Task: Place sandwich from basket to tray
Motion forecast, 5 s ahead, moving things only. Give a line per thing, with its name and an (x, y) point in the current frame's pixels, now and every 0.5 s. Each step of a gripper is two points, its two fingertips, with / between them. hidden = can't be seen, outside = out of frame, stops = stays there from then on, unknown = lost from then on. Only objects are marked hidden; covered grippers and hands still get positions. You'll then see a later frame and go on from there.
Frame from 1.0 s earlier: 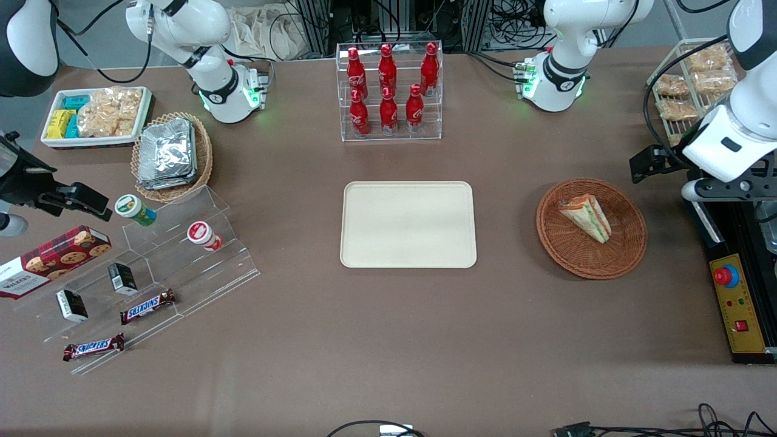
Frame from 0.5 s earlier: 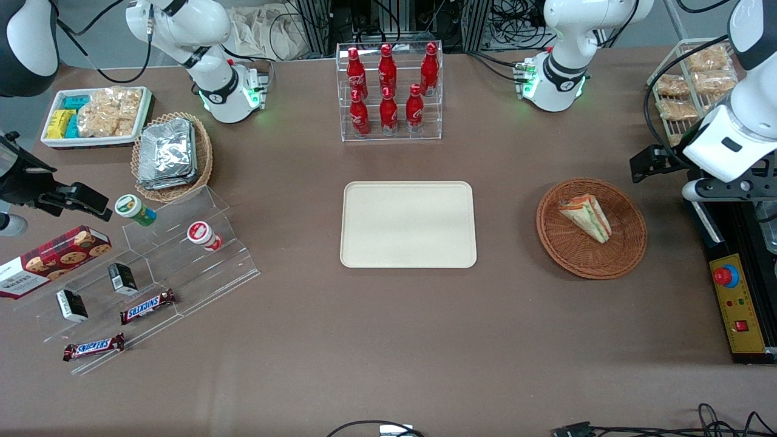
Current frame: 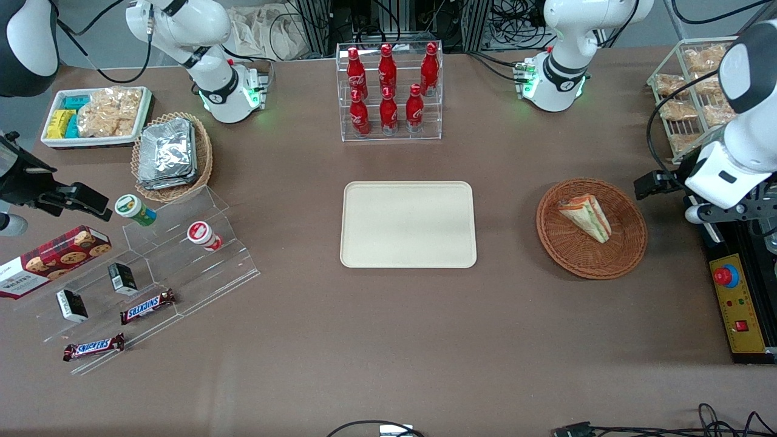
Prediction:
triangular sandwich: (588, 217) (588, 217) (588, 217) (588, 217) (588, 218) (590, 218) (596, 217) (603, 216) (560, 222) (527, 222) (495, 222)
gripper: (640, 196)/(685, 191) (618, 203)/(654, 191) (598, 209)/(626, 193) (584, 215)/(609, 199) (576, 217)/(599, 202) (581, 215)/(589, 209) (589, 212)/(596, 208) (598, 206)/(607, 204) (552, 207)/(563, 206) (510, 203)/(521, 204) (473, 202)/(483, 204)

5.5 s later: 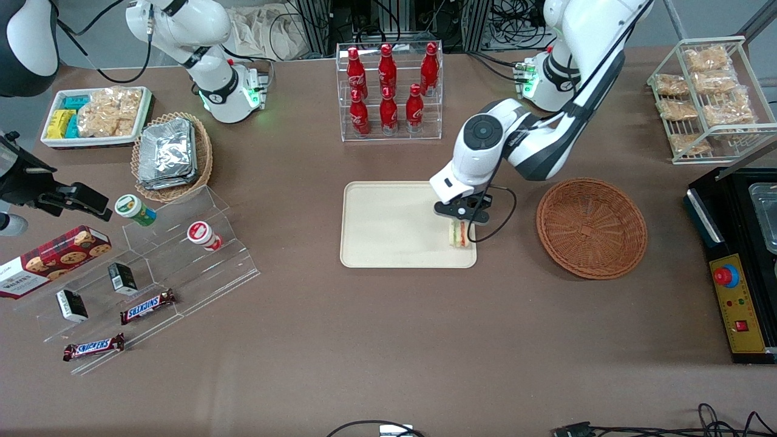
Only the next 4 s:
triangular sandwich: (460, 222) (453, 218) (446, 214) (446, 214) hidden (446, 214) stops
gripper: (455, 209)/(463, 211) (442, 205)/(450, 207) (442, 205)/(451, 207) (434, 203)/(460, 209) (437, 221)/(471, 224) (474, 248)/(513, 244) (516, 250)/(556, 240) (551, 244)/(592, 234) (613, 213)/(659, 208)

